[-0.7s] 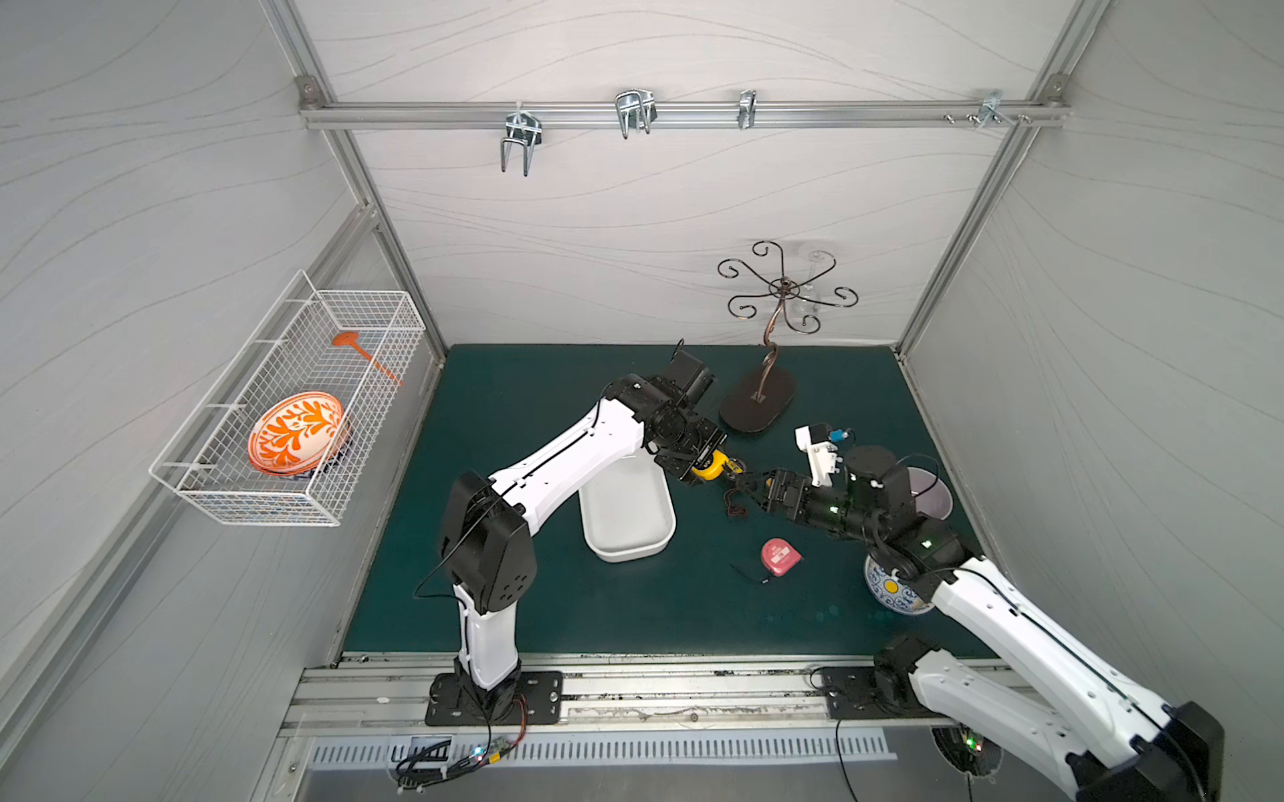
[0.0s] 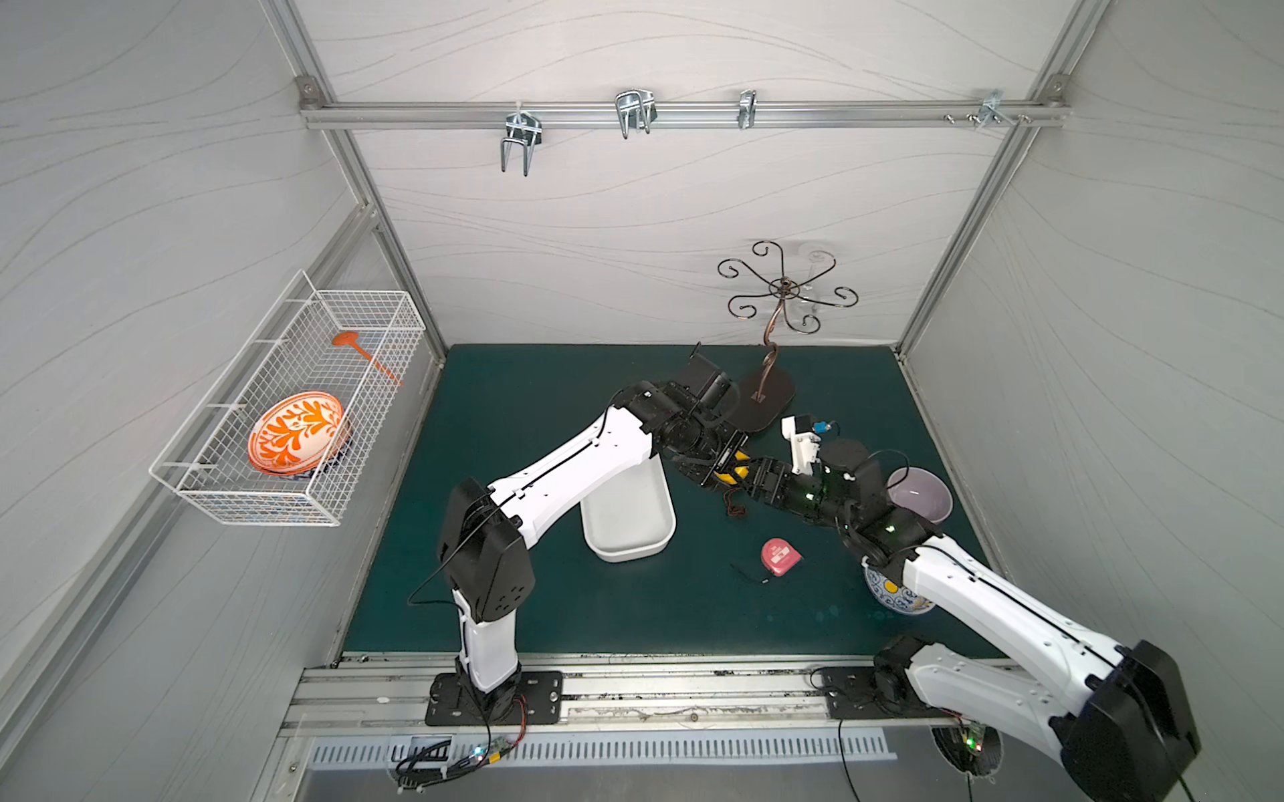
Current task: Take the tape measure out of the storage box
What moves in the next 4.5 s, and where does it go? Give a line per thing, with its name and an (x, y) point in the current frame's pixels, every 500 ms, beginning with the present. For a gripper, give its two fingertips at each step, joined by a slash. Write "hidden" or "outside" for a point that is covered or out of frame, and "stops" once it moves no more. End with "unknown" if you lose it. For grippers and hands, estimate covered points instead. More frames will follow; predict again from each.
yellow tape measure: (730, 467) (737, 471) (737, 487) (728, 523) (723, 537) stops
left gripper: (722, 479)/(740, 455) (710, 478)/(738, 441) (696, 478)/(723, 435) (682, 479)/(691, 441) (673, 483)/(674, 446) (660, 490)/(664, 452) (624, 508)/(627, 468) (581, 523)/(583, 485) (554, 509)/(556, 473) (558, 497)/(558, 467)
right gripper: (724, 481)/(732, 463) (732, 482)/(740, 467) (734, 497)/(741, 482) (727, 533)/(733, 513) (723, 544)/(730, 516) (725, 537)/(729, 506) (755, 521)/(757, 490) (789, 509)/(788, 477) (815, 505)/(810, 473) (816, 499)/(815, 469)

